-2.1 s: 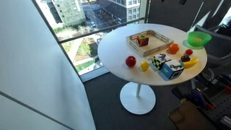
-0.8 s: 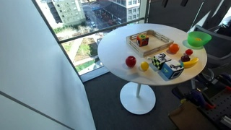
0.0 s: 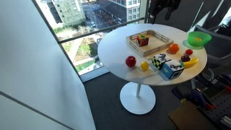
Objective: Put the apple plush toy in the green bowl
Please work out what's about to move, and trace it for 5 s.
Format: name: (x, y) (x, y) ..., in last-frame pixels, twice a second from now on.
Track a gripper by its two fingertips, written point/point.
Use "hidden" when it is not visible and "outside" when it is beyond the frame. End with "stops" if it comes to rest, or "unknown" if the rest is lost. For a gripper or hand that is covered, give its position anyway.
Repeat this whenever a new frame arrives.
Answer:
gripper: (167, 20)/(153, 23) (163, 25)/(152, 29) (163, 25)/(152, 30) (162, 28)/(151, 33) (158, 35)/(147, 41) (152, 40)/(143, 47) (148, 45)/(139, 52) (144, 47)/(136, 53) (140, 49)/(132, 56) (138, 51)/(130, 58) (138, 52)/(130, 59)

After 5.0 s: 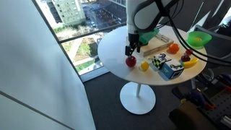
red apple: (131, 61) (131, 61) (131, 61) (131, 61) (131, 60) (130, 58) (133, 55) (136, 51) (139, 47) (142, 46) (143, 44)
gripper: (138, 52)/(130, 59) (138, 53)/(131, 60) (137, 55)/(129, 61) (135, 55)/(128, 62) (132, 57)/(126, 63) (133, 55)/(127, 60) (133, 51)/(127, 56) (136, 47)/(129, 51) (142, 44)/(134, 48) (146, 43)/(138, 47) (146, 41)/(138, 44)

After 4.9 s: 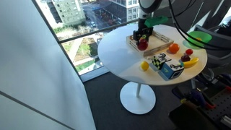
red apple: (143, 44) (143, 44) (143, 43) (144, 43) (145, 41) (149, 40) (149, 41) (150, 42) (151, 42) (153, 43) (158, 41)
gripper: (146, 42)/(138, 45) (147, 41)/(138, 44) (147, 41)/(138, 44) (147, 41)/(139, 44) (149, 38)/(141, 41) (152, 37)/(144, 40) (153, 38)/(144, 41) (152, 40)/(144, 43) (152, 40)/(142, 44) (152, 39)/(142, 42) (153, 36)/(142, 39)

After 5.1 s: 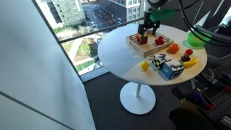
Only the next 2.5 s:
gripper: (153, 35)/(143, 38) (157, 30)/(146, 34) (162, 26)/(151, 30) (172, 20)/(160, 25) (183, 13)/(170, 17) (189, 5)/(175, 9)

